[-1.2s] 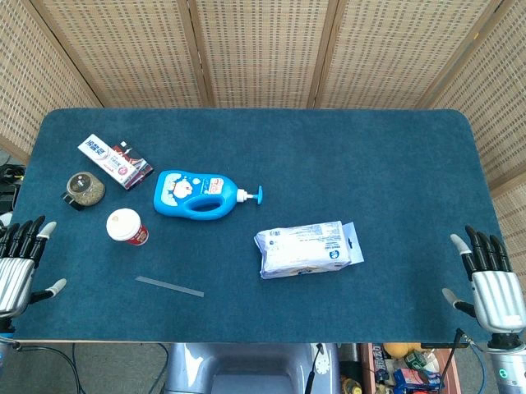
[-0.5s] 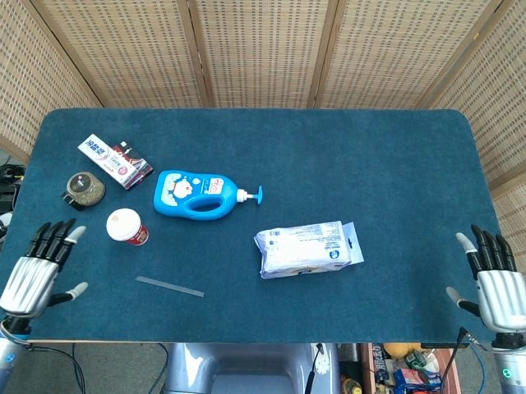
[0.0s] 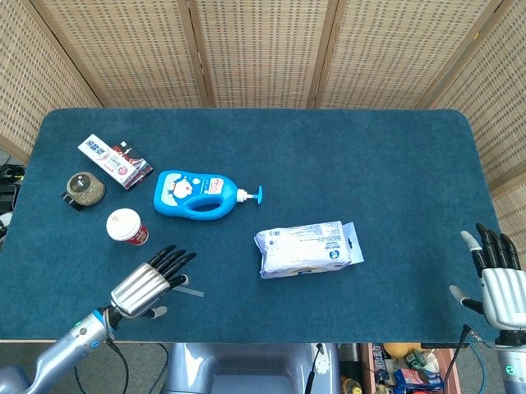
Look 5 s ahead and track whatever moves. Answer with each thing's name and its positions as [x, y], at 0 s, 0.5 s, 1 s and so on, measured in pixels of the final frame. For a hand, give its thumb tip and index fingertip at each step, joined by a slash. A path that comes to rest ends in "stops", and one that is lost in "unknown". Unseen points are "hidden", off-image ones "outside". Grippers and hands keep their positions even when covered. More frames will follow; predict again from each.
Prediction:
translucent drinking straw: [169, 286] [169, 286] [169, 286] [169, 286] [169, 286] [170, 286] [172, 282] [171, 257] [137, 218] [102, 199] [96, 204]
left robot hand: [166, 309]/[187, 282] [184, 301]/[199, 282] [190, 298]/[201, 282] [193, 298]/[203, 285] [195, 298]/[203, 287] [196, 298]/[202, 289] [196, 295]/[199, 291] [192, 268]/[193, 263] [150, 222]/[149, 215] [100, 196]/[98, 189] [91, 198]/[90, 191]

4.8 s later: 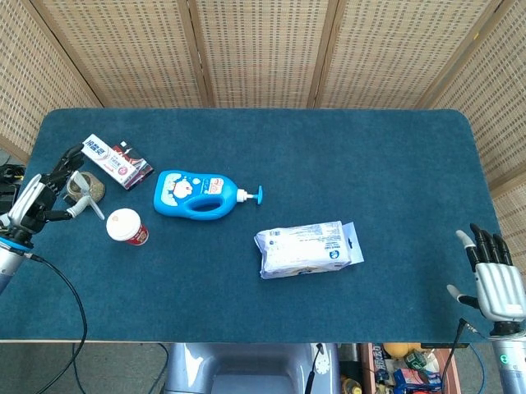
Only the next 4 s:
translucent drinking straw: [93, 204] [100, 204] [105, 206] [106, 208] [110, 213] [117, 220] [119, 223] [115, 219] [116, 219]
left robot hand: [89, 198]/[87, 191] [94, 198]/[93, 191] [100, 199]/[99, 192] [101, 201]/[100, 194] [103, 204]/[103, 197] [109, 211]/[107, 205] [111, 213]/[108, 202] [100, 218]/[87, 170] [90, 250]/[71, 186]

